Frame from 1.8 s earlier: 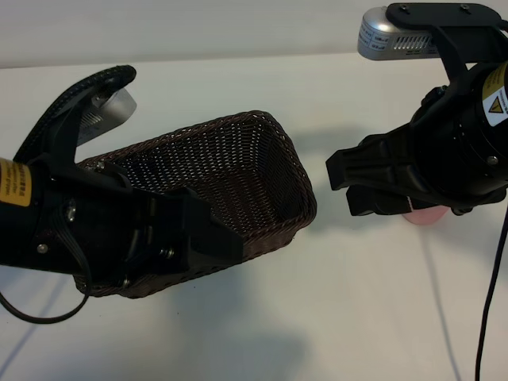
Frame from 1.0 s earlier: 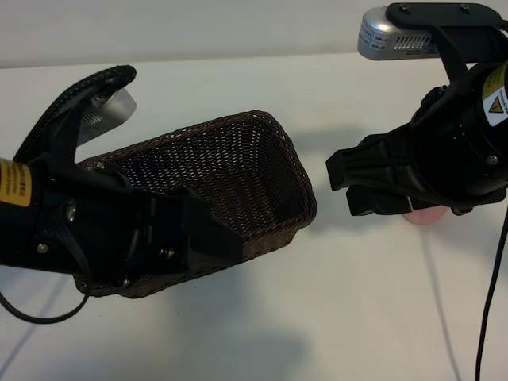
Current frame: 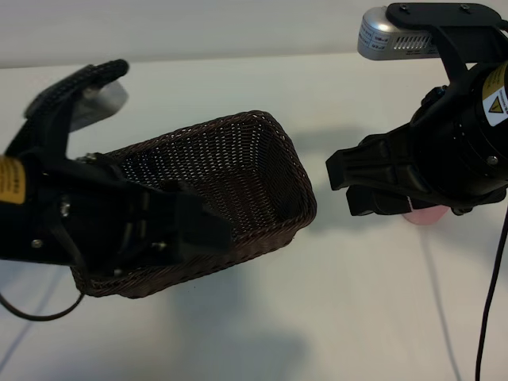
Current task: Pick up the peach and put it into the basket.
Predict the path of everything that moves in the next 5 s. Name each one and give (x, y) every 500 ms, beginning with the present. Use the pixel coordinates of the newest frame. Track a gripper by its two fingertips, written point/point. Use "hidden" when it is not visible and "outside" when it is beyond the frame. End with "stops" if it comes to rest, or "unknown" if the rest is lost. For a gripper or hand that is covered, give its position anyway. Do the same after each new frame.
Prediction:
dark brown wicker basket: (188, 204) (188, 204) (188, 204) (188, 204) (188, 204) (188, 204) (188, 204) (188, 204) (188, 204) (195, 198) (207, 190)
robot's left gripper: (184, 243)/(229, 238) (19, 236)/(70, 227) outside/(28, 227) outside/(3, 240) (6, 263)/(47, 244) (33, 246)/(70, 229) (60, 237)/(94, 220) (73, 251)/(105, 233) (81, 248)/(105, 235) (99, 238)/(105, 234) (115, 226)/(121, 222)

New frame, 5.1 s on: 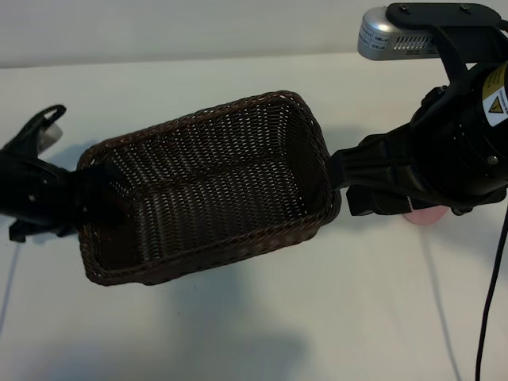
dark brown wicker basket: (209, 189) (208, 157) (238, 154) (258, 159) (267, 164) stops
robot's left gripper: (113, 222)/(119, 218) (95, 167)/(102, 165) (145, 159)/(152, 157) (173, 168)/(180, 167) (175, 171)/(184, 169) (160, 173)/(191, 165) (122, 141)/(159, 133) (88, 113)/(129, 105) (131, 148)/(172, 146) (89, 164)/(134, 163) (87, 208)/(130, 204)

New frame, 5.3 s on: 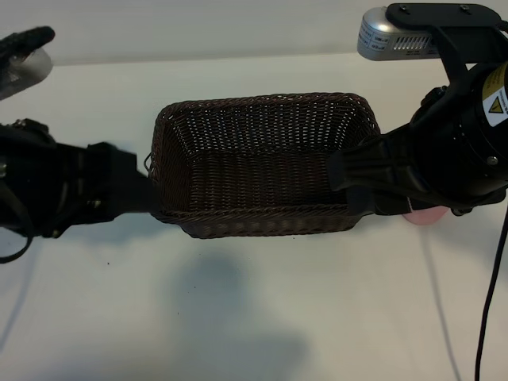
robot's left gripper: (117, 204)/(157, 195) (146, 191)/(184, 175) (175, 205)/(215, 192) (171, 206)/(212, 193) (172, 207)/(213, 194) (169, 216)/(210, 204) (166, 228)/(208, 216) stops
robot's right gripper: (353, 204)/(406, 199) (353, 204)/(406, 199) (353, 204)/(406, 199) (353, 204)/(406, 199) (353, 204)/(406, 199) (353, 204)/(406, 199) (353, 204)/(406, 199) (353, 204)/(406, 199) (369, 189)/(422, 182) (398, 141)/(451, 125) (452, 95)/(496, 80)

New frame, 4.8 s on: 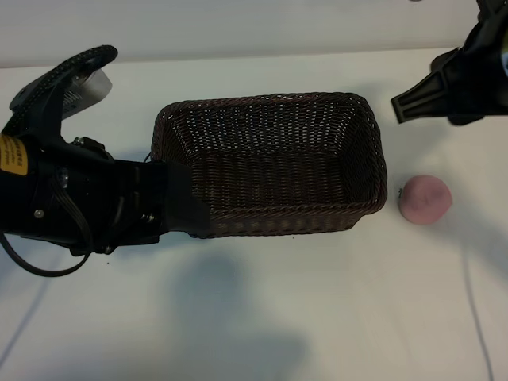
pink peach: (425, 200) (425, 200) (425, 200) (426, 200) (426, 201) (426, 201) (427, 202) (426, 202) (431, 199) (460, 179) (450, 160)
robot's right gripper: (450, 93)/(498, 75) (455, 100)/(499, 92) (435, 175)/(472, 172) (418, 200)/(451, 195) (428, 209)/(432, 208) (445, 185)/(447, 185) (436, 180)/(458, 177) (415, 202)/(450, 197) (427, 206)/(430, 206) (457, 178)/(460, 178) (456, 167)/(459, 166)

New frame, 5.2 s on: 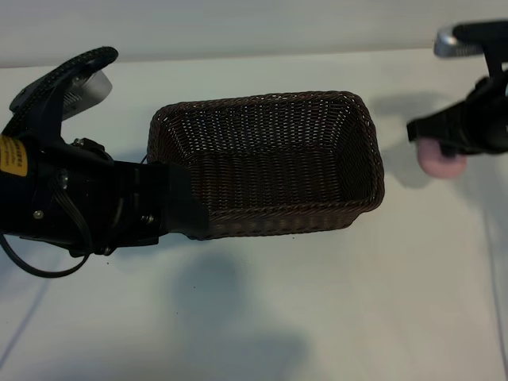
pink peach: (441, 154) (403, 145) (337, 162) (319, 169) (308, 175) (292, 181) stops
robot's right gripper: (444, 147)/(447, 147) (403, 136)/(406, 135) (329, 148)/(332, 148) (317, 163)/(319, 163) (302, 166)/(318, 161) (297, 163)/(324, 156) (321, 153)/(352, 145) (344, 161)/(378, 150) (347, 200)/(383, 185) (365, 207)/(404, 195) (369, 213)/(408, 201)

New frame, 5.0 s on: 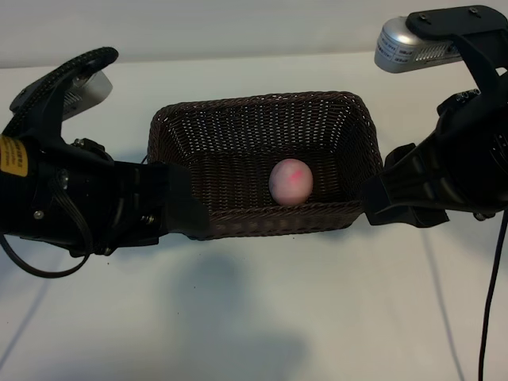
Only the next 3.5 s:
robot's right gripper: (369, 213)/(408, 201) (361, 205)/(401, 198) (349, 207)/(389, 201) (349, 209)/(389, 202) (349, 209)/(389, 202) (351, 212)/(391, 205) (352, 213)/(391, 205) (349, 208)/(388, 201)

